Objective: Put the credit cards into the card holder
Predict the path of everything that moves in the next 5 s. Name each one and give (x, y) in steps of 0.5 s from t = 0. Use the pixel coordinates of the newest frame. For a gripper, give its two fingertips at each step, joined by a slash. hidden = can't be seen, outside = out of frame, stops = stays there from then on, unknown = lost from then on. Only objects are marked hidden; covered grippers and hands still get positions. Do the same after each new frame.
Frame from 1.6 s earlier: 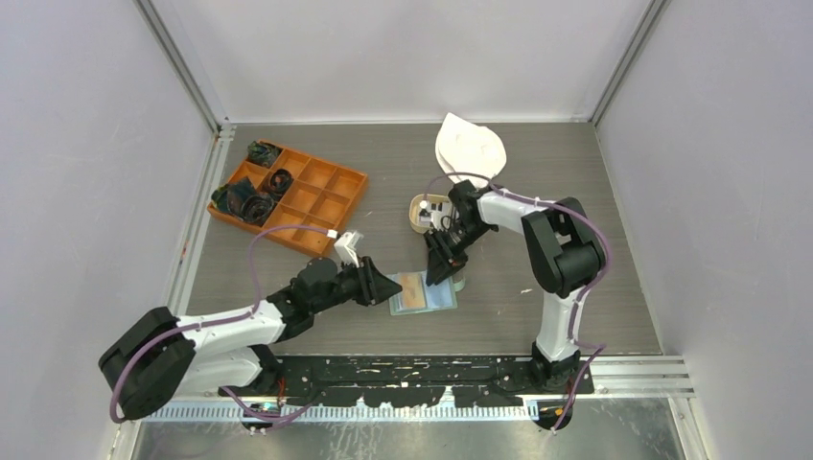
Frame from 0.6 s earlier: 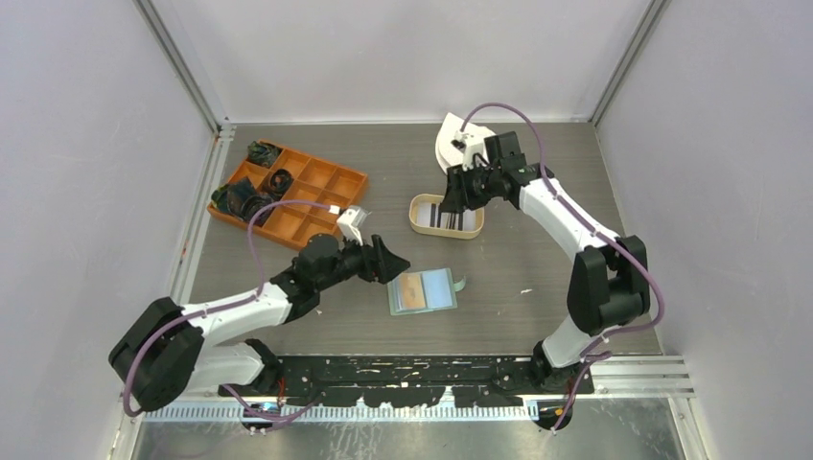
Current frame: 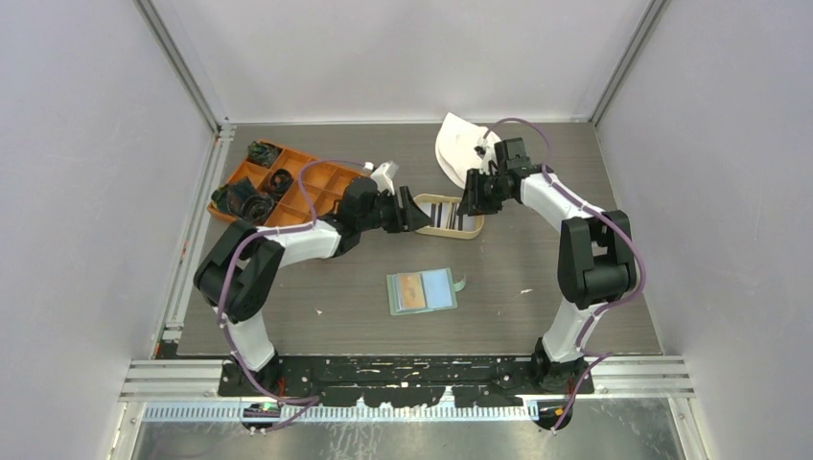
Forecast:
robot's left gripper: (419, 222)/(432, 221) (434, 209)/(445, 208) (439, 214)/(449, 213) (446, 216)/(451, 215) (452, 214)/(459, 211) (456, 216)/(464, 212) (464, 211)/(470, 208) (465, 218)/(473, 214) (464, 220)/(472, 216) (458, 220)/(465, 216) (452, 215)/(457, 212)

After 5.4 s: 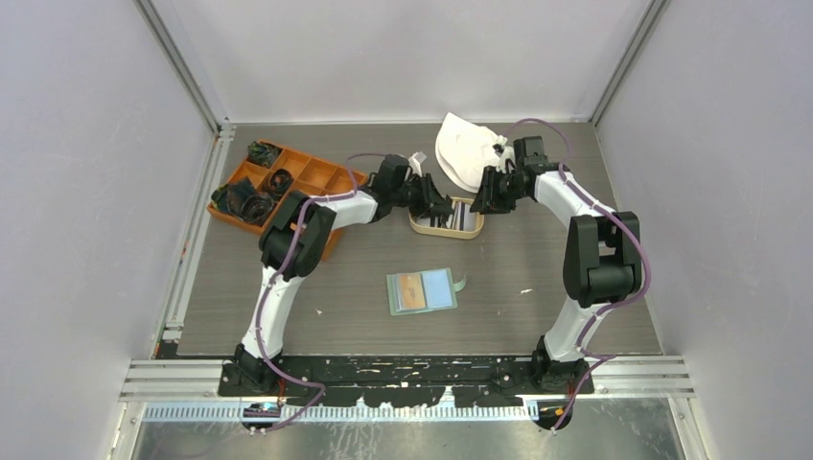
black credit card: (441, 213) (437, 204) (424, 209) (405, 248) (402, 270) (407, 273) (412, 270) (418, 269) (436, 276) stops
robot's left gripper: (449, 213)/(453, 210) (441, 211)/(442, 210) (428, 203)/(429, 203) (398, 257)/(399, 257) (401, 265)/(401, 266) (407, 273)/(407, 273) (412, 273)/(413, 274) (399, 271)/(406, 278) (397, 285)/(400, 286) (407, 300)/(411, 301) (402, 296)/(406, 297)
robot's right gripper: (472, 210)/(480, 212) (471, 212)/(479, 213) (463, 214)/(470, 211) (453, 254)/(456, 236) (432, 280)/(431, 265) (424, 275)/(426, 263) (419, 262)/(419, 259) (429, 257)/(429, 257) (445, 266)/(445, 266) stops

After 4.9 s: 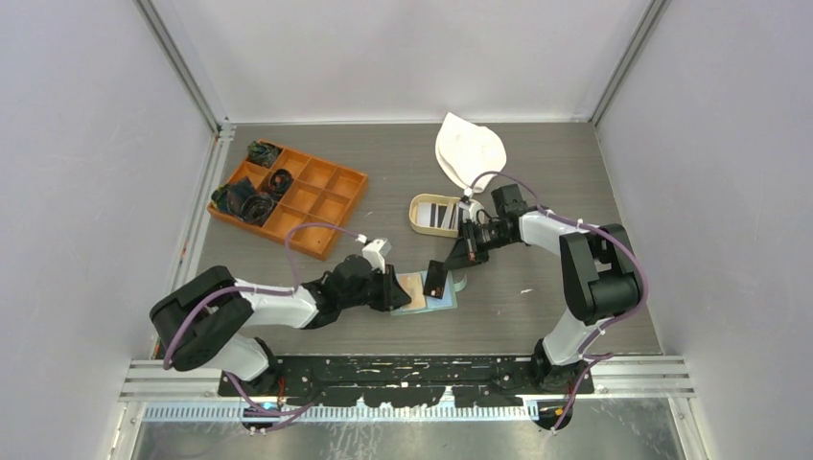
black credit card: (434, 280) (432, 281) (436, 279) (436, 280) (433, 285) (431, 290) (428, 291) (424, 291) (421, 291) (420, 292) hidden
robot's left gripper: (406, 297)/(409, 298) (392, 302)/(396, 302) (390, 301)/(398, 302) (388, 302)/(398, 304) (387, 303)/(398, 304) (388, 298)/(399, 299) (390, 297)/(401, 299) (394, 295)/(403, 297) (392, 291)/(404, 293) (433, 298)/(437, 300) (442, 297)/(447, 299)
robot's right gripper: (443, 268)/(443, 268) (442, 270)/(442, 270) (445, 268)/(445, 268) (444, 268)/(444, 268) (443, 274)/(443, 274) (440, 279)/(440, 279) (435, 279)/(435, 279) (432, 280)/(432, 280) stops

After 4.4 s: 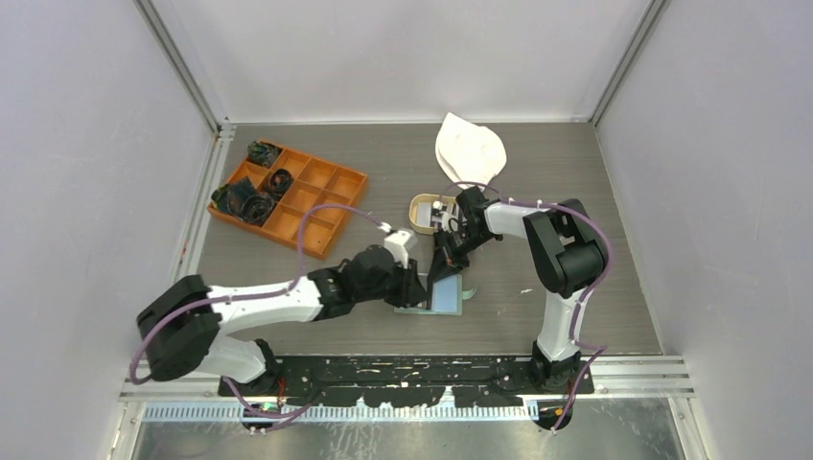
robot's left gripper: (422, 293)/(428, 295) (445, 298)/(450, 300) (433, 292)/(441, 296) (422, 286)/(430, 290) (397, 262)/(408, 266) (389, 266)/(395, 267) (393, 275)/(398, 275) (394, 286)/(398, 286) (399, 295)/(403, 296) (402, 299)/(406, 300) (405, 303)/(409, 303)
robot's right gripper: (429, 281)/(429, 282) (428, 281)/(429, 281) (428, 280)/(430, 280) (430, 275)/(440, 275) (439, 263)/(440, 263) (432, 292)/(432, 292) (428, 284)/(428, 284) (433, 278)/(433, 277) (440, 275)/(441, 274) (444, 283)/(444, 283) (440, 285)/(440, 284)

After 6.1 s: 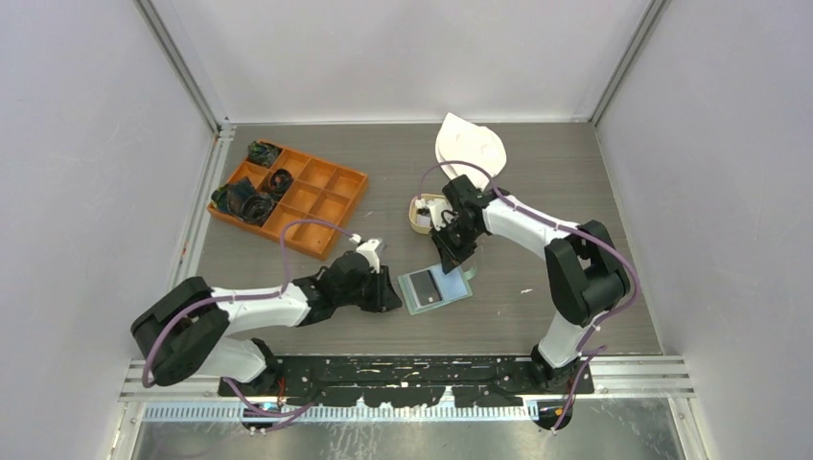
robot's left gripper: (395, 301)/(401, 302) (389, 297)/(395, 298) (386, 298)/(393, 300) (379, 290)/(400, 298) (381, 277)/(403, 285) (402, 259)/(422, 265) (413, 261)/(426, 262) (411, 261)/(424, 262) (405, 265)/(419, 266) (389, 283)/(403, 282) (386, 297)/(401, 294)
robot's right gripper: (445, 272)/(446, 271) (458, 274)/(459, 272) (453, 278)/(456, 276) (461, 242)/(467, 237) (453, 188)/(482, 175) (452, 206)/(472, 206) (456, 211)/(476, 213) (453, 214)/(472, 217) (451, 205)/(474, 206) (446, 259)/(454, 243) (449, 283)/(450, 275)

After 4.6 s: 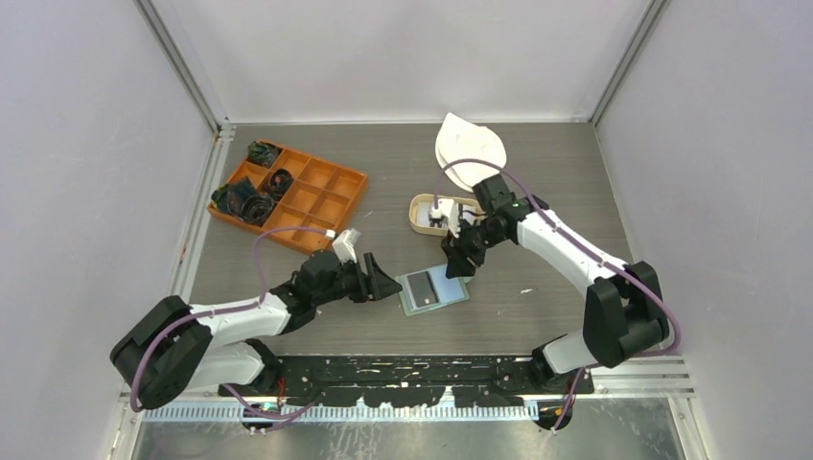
green and blue card holder: (432, 288) (432, 288) (432, 288) (432, 288) (434, 288) (439, 288) (444, 286) stops
robot's left gripper: (387, 288)/(401, 286) (386, 298)/(401, 294) (393, 296)/(407, 291) (397, 293)/(410, 288) (401, 294)/(410, 291) (408, 290)/(414, 287) (418, 282)/(422, 281) (421, 282)/(422, 282) (417, 283)/(418, 282) (400, 269)/(410, 272) (388, 266)/(399, 270)
robot's right gripper: (447, 274)/(451, 261) (451, 286)/(451, 279) (455, 287)/(455, 282) (455, 286)/(455, 282) (455, 286)/(455, 283) (455, 287)/(455, 284) (452, 289)/(452, 285) (451, 289)/(452, 285) (452, 283)/(453, 278) (452, 226)/(465, 218) (455, 215)/(473, 213)

